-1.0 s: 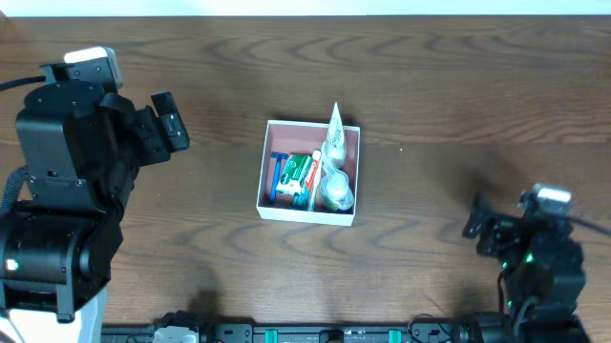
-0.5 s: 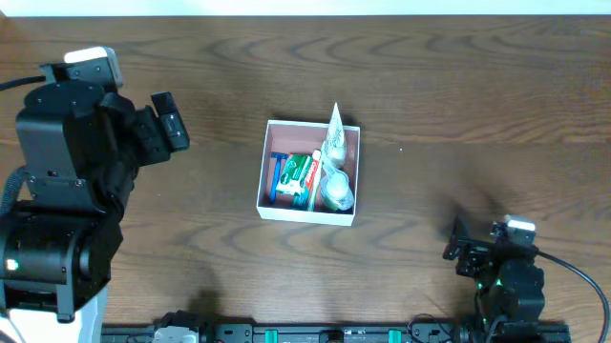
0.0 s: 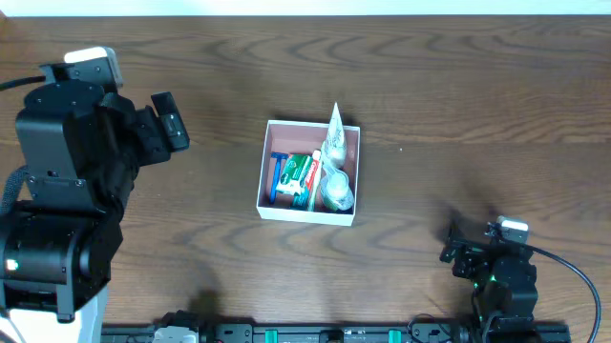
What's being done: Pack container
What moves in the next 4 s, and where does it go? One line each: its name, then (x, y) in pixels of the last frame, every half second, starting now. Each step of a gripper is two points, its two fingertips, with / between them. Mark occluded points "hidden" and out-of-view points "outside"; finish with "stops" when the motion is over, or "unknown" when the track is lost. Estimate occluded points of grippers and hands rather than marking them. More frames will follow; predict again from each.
left gripper: (78, 126)/(168, 107) (78, 126)/(168, 107) (109, 146)/(186, 131) (141, 187)/(206, 175) (153, 217)/(213, 206) (161, 234)/(217, 223) stops

